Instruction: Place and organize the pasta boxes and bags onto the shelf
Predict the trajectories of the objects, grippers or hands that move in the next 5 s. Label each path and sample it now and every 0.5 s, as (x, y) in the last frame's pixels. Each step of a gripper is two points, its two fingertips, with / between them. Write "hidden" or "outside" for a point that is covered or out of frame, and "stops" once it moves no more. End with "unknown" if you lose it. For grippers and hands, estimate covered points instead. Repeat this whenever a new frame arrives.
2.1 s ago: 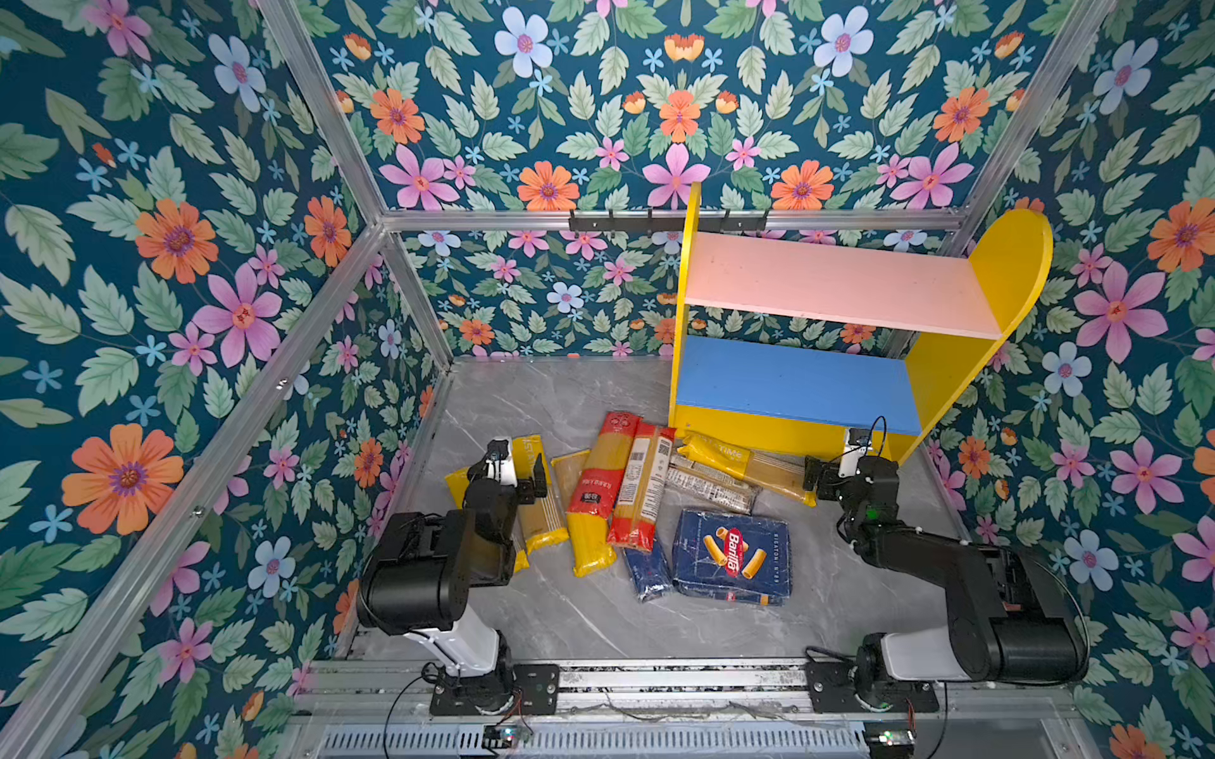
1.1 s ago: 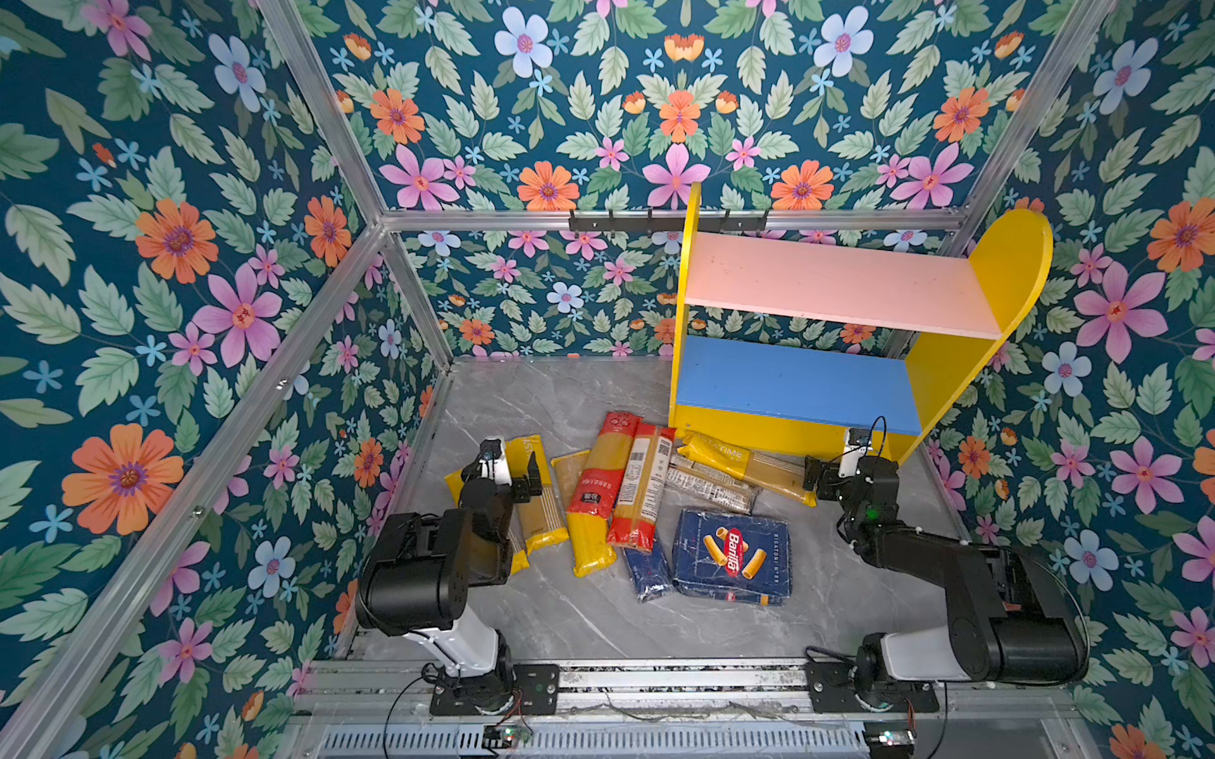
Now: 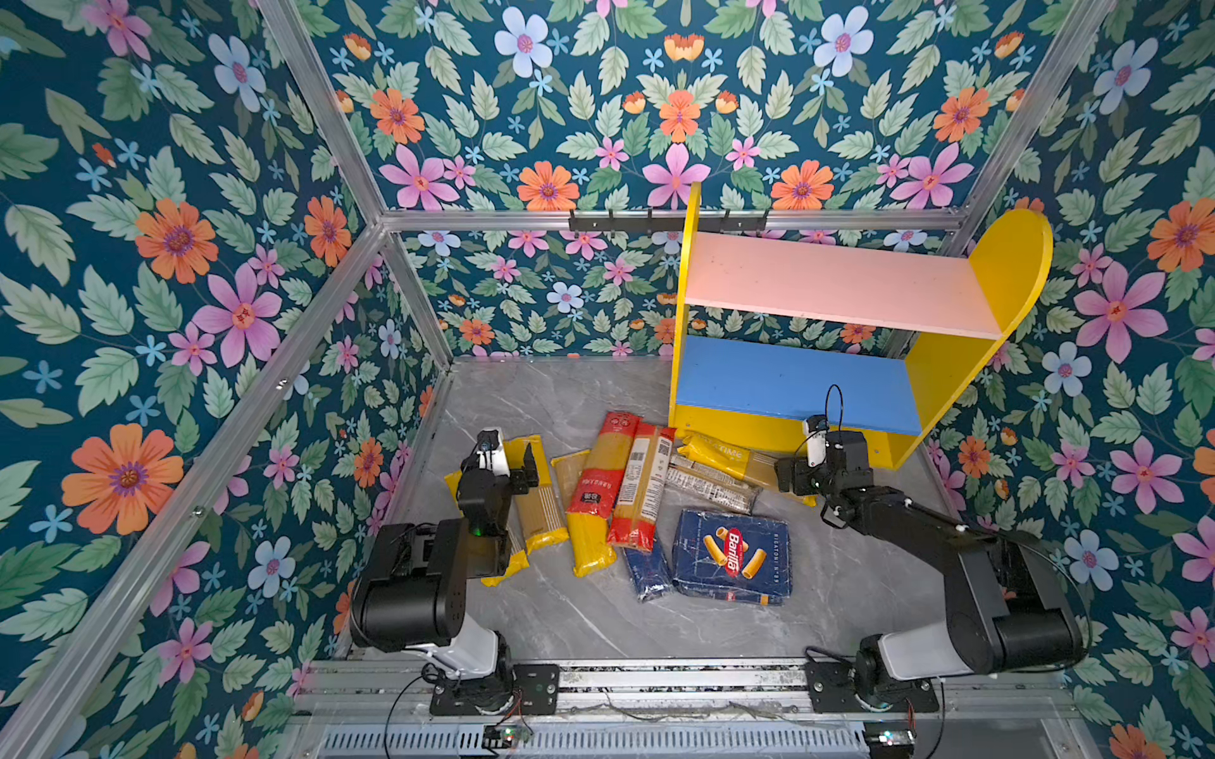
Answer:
wide blue Barilla pasta box: (733, 556) (733, 556) (733, 556) (733, 556) (733, 556) (734, 556) (737, 556) (738, 556) (737, 554) (730, 545) (719, 531)
robot's left gripper: (481, 448)/(524, 445) (518, 419)/(566, 419) (569, 453)/(616, 461) (594, 489)/(636, 497) (636, 512)/(672, 525) (659, 542)/(687, 552) (677, 545)/(689, 549) (683, 540)/(691, 541) (685, 540)/(696, 541) (679, 539)/(696, 541) (662, 538)/(688, 542)
robot's right gripper: (777, 465)/(821, 462) (819, 445)/(872, 455) (792, 473)/(849, 477) (764, 522)/(818, 528) (766, 559)/(811, 581) (763, 558)/(800, 587) (756, 559)/(792, 587) (748, 557)/(779, 582) (745, 555)/(774, 579) (748, 542)/(764, 557) (742, 529)/(753, 538)

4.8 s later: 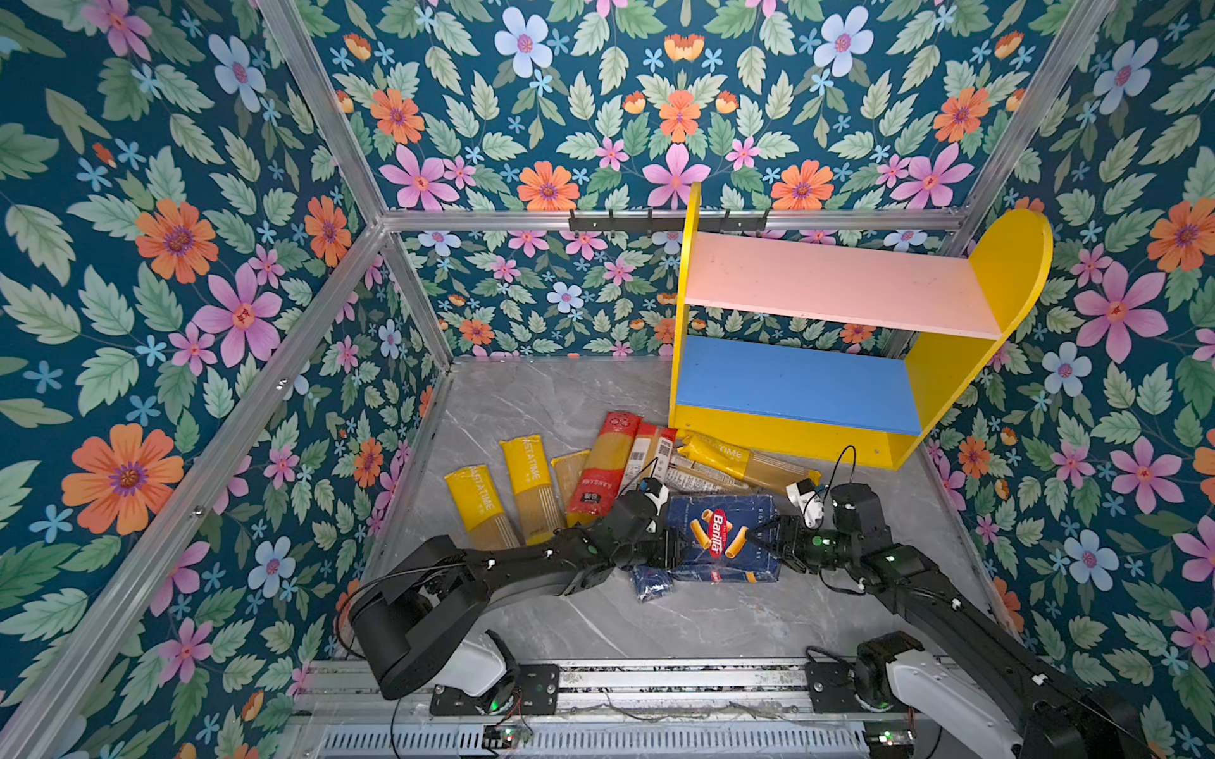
wide blue Barilla pasta box: (721, 535) (714, 522) (725, 491) (745, 457) (757, 401) (751, 375) (736, 366) stops
robot's left gripper: (667, 541)/(692, 545) (645, 520)/(685, 528) (592, 494)/(640, 500) (582, 480)/(632, 487) (578, 465)/(630, 472) (574, 457)/(625, 463) (569, 459)/(618, 463) (565, 467)/(614, 470) (560, 479)/(609, 482) (559, 505)/(605, 504) (551, 503)/(598, 498)
robot's right gripper: (745, 534)/(756, 544) (741, 519)/(750, 527) (743, 499)/(750, 508) (780, 455)/(785, 465) (793, 402)/(797, 412) (788, 368)/(790, 379) (762, 354)/(767, 371) (767, 367)/(782, 394) (778, 408)/(802, 433) (739, 521)/(788, 525) (718, 538)/(772, 528)

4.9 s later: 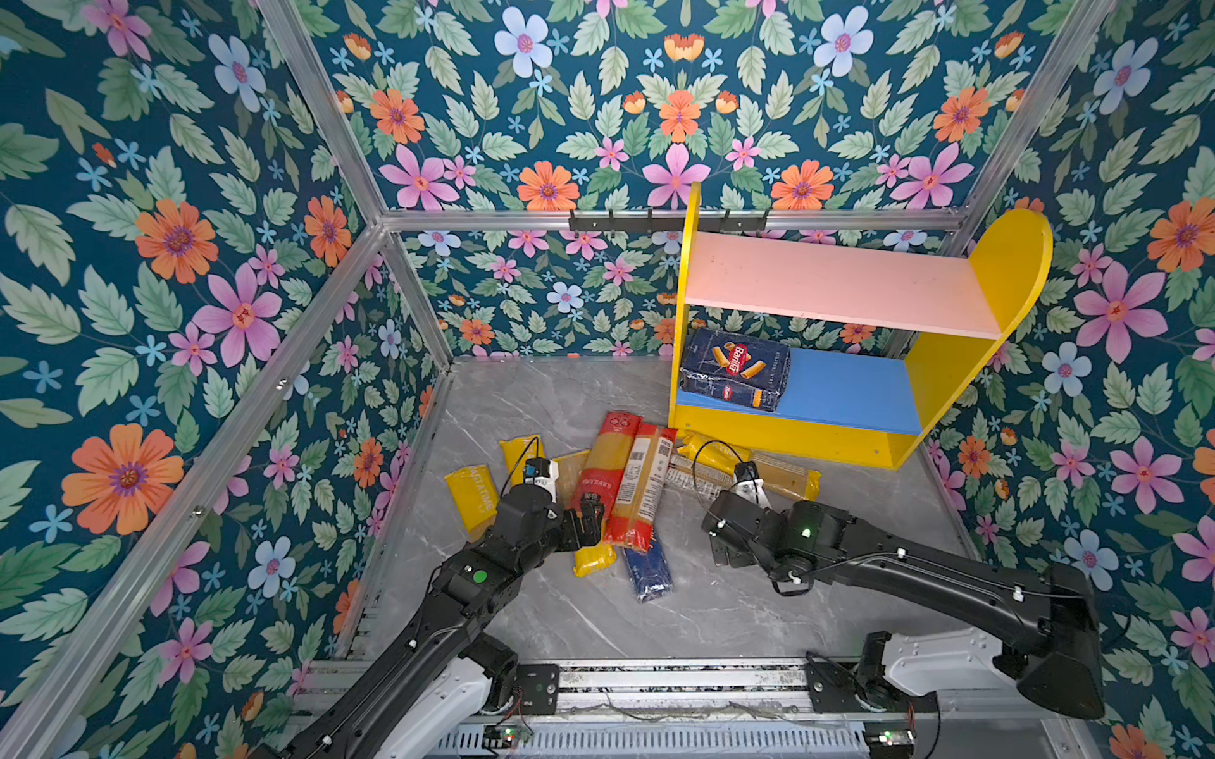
narrow blue spaghetti box: (638, 545) (638, 545) (638, 545) (638, 545) (638, 545) (639, 543) (649, 544) (683, 546) (706, 546) stops
robot's left gripper: (556, 511)/(602, 506) (541, 496)/(590, 492) (533, 490)/(584, 486) (520, 491)/(573, 486) (519, 495)/(572, 491) (523, 498)/(575, 494) (526, 498)/(577, 494) (528, 496)/(579, 492) (532, 495)/(583, 492) (536, 500)/(586, 496) (551, 512)/(597, 506)
robot's right gripper: (720, 535)/(775, 525) (704, 551)/(750, 538) (627, 600)/(672, 573) (623, 592)/(670, 571) (629, 581)/(664, 569) (634, 580)/(659, 573) (653, 595)/(676, 585) (696, 580)/(719, 574) (722, 564)/(745, 559) (714, 583)/(734, 579) (714, 588)/(731, 586)

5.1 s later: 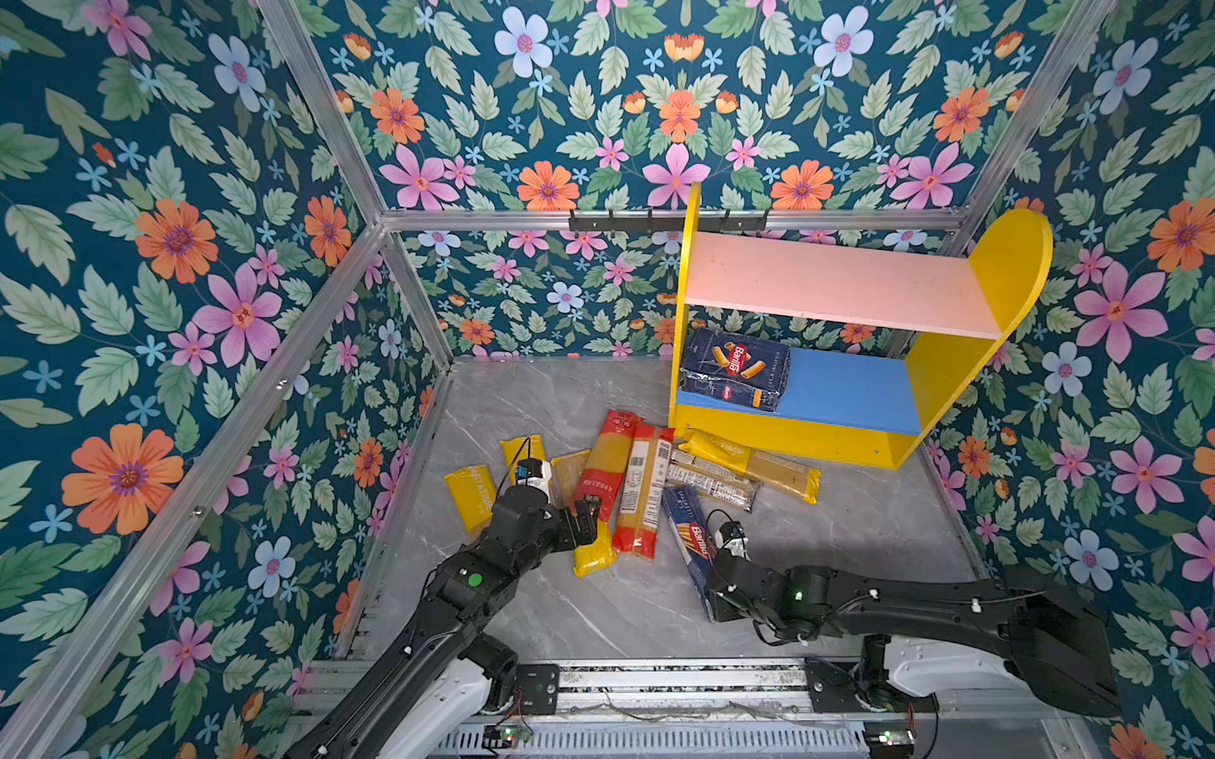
narrow blue spaghetti box: (699, 550) (693, 548) (706, 539) (751, 512) (799, 482) (818, 457) (819, 432) (814, 406) (811, 390) stops
robot's left gripper: (552, 512)/(597, 505) (551, 516)/(597, 509) (557, 510)/(602, 503) (563, 489)/(609, 484) (575, 473)/(621, 469) (580, 464)/(625, 462) (580, 462)/(627, 461) (578, 458)/(625, 458) (575, 456)/(623, 456) (573, 457)/(620, 459) (565, 469)/(612, 471)
robot's right gripper: (708, 590)/(725, 588) (698, 586)/(713, 585) (718, 576)/(733, 574) (762, 554)/(777, 553) (803, 525)/(820, 525) (817, 495)/(834, 498) (817, 459)/(833, 464) (810, 426)/(825, 431) (805, 410)/(820, 415) (792, 393)/(834, 408) (797, 445)/(841, 461)

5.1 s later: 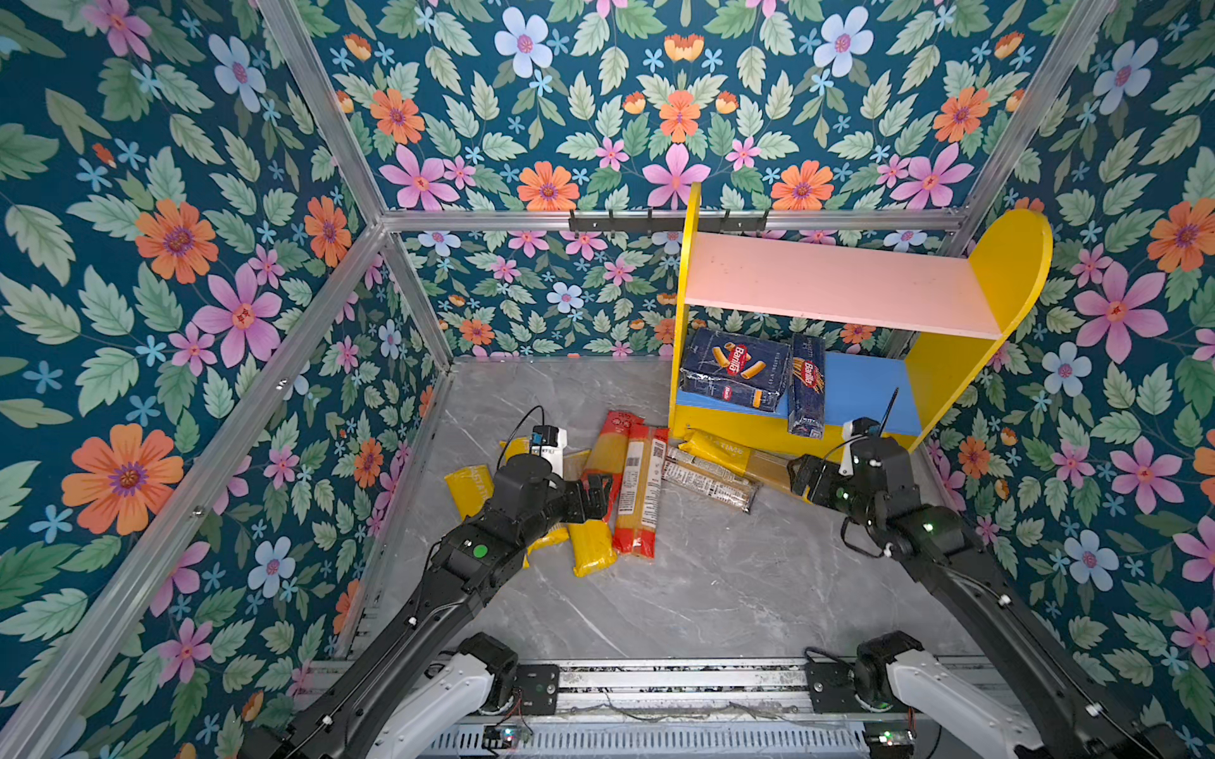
red spaghetti bag with white label: (642, 490) (642, 490) (642, 490) (642, 490) (641, 490) (641, 490) (644, 493) (650, 496) (656, 500) (687, 505) (757, 499)
robot's left gripper: (563, 476)/(611, 477) (560, 508)/(605, 507) (554, 510)/(599, 508) (569, 498)/(611, 495) (587, 471)/(629, 468) (559, 473)/(602, 466) (540, 488)/(581, 473) (531, 487)/(572, 471) (527, 485)/(569, 468) (530, 484)/(572, 468) (541, 483)/(584, 470)
robot's right gripper: (789, 465)/(833, 480) (730, 561)/(779, 559) (636, 570)/(689, 562) (647, 551)/(697, 548) (640, 543)/(686, 540) (620, 537)/(666, 533) (618, 517)/(663, 516) (625, 517)/(654, 514) (651, 528)/(665, 527) (672, 539)/(687, 538) (750, 534)/(766, 534)

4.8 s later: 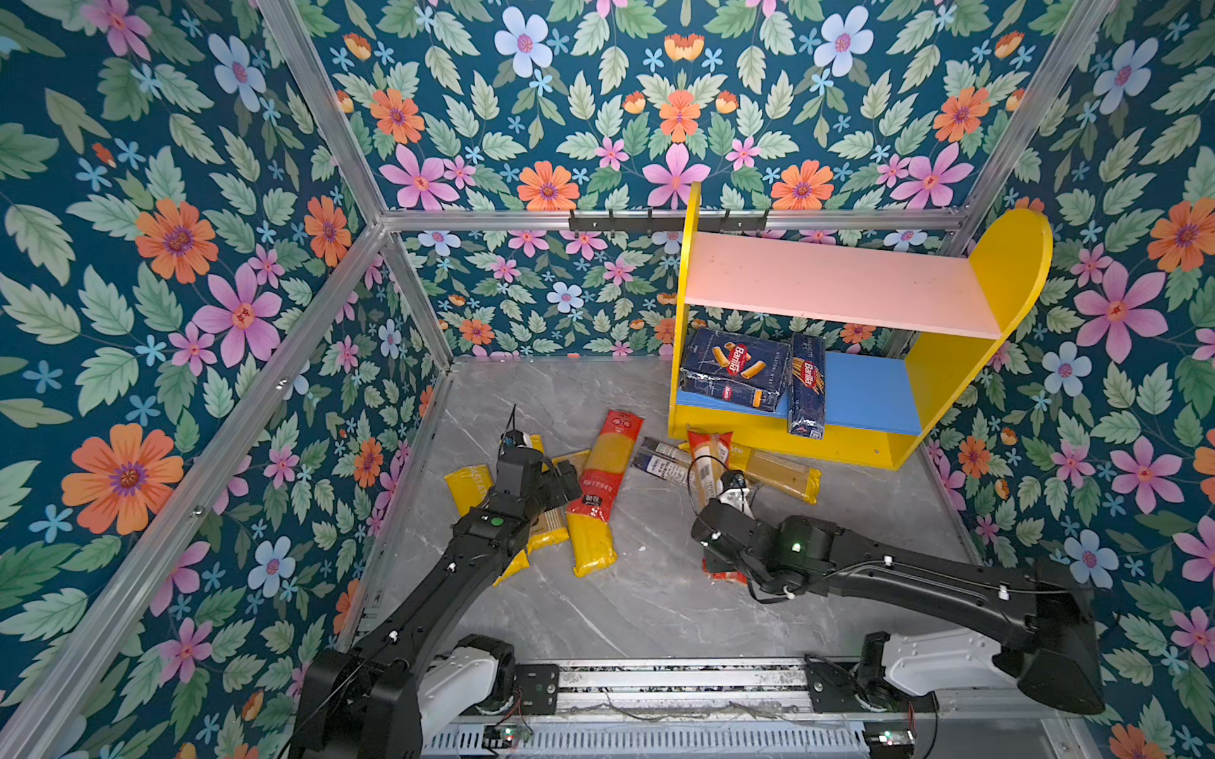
red spaghetti bag with white label: (718, 505) (816, 489) (882, 468) (860, 429) (860, 405) (855, 390) stops
robot's left gripper: (530, 485)/(572, 469) (615, 470)/(660, 470) (684, 448)/(729, 468) (686, 443)/(731, 468) (684, 437)/(728, 463) (687, 429)/(731, 455) (682, 426)/(728, 452) (675, 428)/(722, 454) (659, 434)/(707, 457) (619, 456)/(670, 473) (580, 470)/(634, 482)
robot's right gripper: (711, 537)/(726, 536) (806, 524)/(823, 526) (866, 497)/(883, 505) (840, 454)/(855, 460) (850, 429)/(865, 434) (842, 420)/(857, 423) (840, 402)/(857, 406) (836, 402)/(878, 412) (842, 425)/(887, 440) (784, 474)/(831, 482) (717, 519)/(765, 515)

